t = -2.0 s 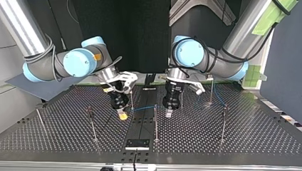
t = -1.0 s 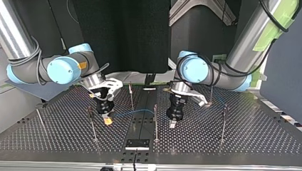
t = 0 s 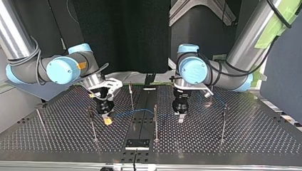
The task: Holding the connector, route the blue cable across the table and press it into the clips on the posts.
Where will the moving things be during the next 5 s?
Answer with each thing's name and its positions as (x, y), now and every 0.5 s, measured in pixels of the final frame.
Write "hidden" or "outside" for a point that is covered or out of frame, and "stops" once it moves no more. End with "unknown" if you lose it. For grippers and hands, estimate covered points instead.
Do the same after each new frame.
robot's left gripper: (178, 117) (173, 104) (170, 99) (154, 93) (141, 93) (134, 99) (133, 107) (134, 111) (137, 117) (140, 120) (139, 116)
robot's right gripper: (111, 117) (109, 119) (105, 119) stops

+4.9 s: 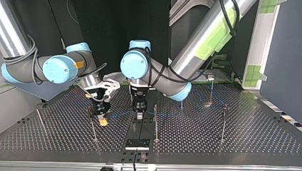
blue cable with connector: (188, 104) (186, 103) (180, 99) (175, 94) (175, 93) (174, 93) (174, 94) (174, 96) stops
robot's left gripper: (139, 117) (143, 106) (144, 94) (143, 85) (141, 78) (138, 81) (138, 84) (139, 89) (147, 99) (149, 101) (150, 95)
robot's right gripper: (107, 119) (108, 114) (111, 102) (112, 90) (114, 83) (114, 82) (111, 84) (108, 85) (107, 87) (103, 92) (98, 92)

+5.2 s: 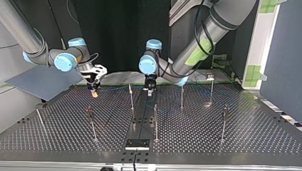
robot's left gripper: (150, 92) (142, 85) (125, 78) (116, 72) (114, 76) (115, 80) (117, 82) (116, 84) (114, 87) (117, 87) (117, 87)
robot's right gripper: (97, 92) (95, 91) (93, 91) (95, 91) (95, 91) (95, 91) (95, 91) (95, 92) (96, 92) (95, 92) (91, 97)

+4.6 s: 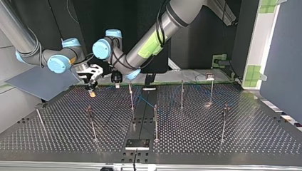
blue cable with connector: (171, 97) (170, 98) (169, 99) (168, 100) (166, 101) (164, 102) (163, 103) (162, 104) stops
robot's left gripper: (117, 87) (117, 87) (117, 87) (117, 92) (109, 93) (101, 95) (96, 104) (98, 109) (99, 110) (100, 114) (106, 121)
robot's right gripper: (95, 92) (90, 97) (90, 98) (80, 103) (74, 105) (70, 106) (68, 110) (63, 115) stops

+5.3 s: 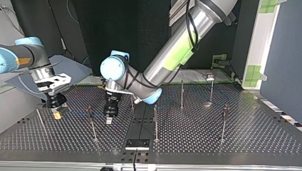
robot's left gripper: (108, 123) (109, 122) (109, 120) (109, 110) (97, 101) (105, 102) (115, 100) (120, 91) (127, 81) (133, 73) (139, 65)

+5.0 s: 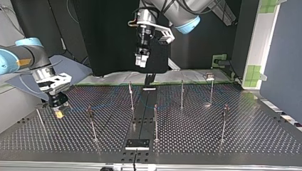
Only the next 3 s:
robot's left gripper: (139, 65) (145, 57) (154, 46) (156, 43) stops

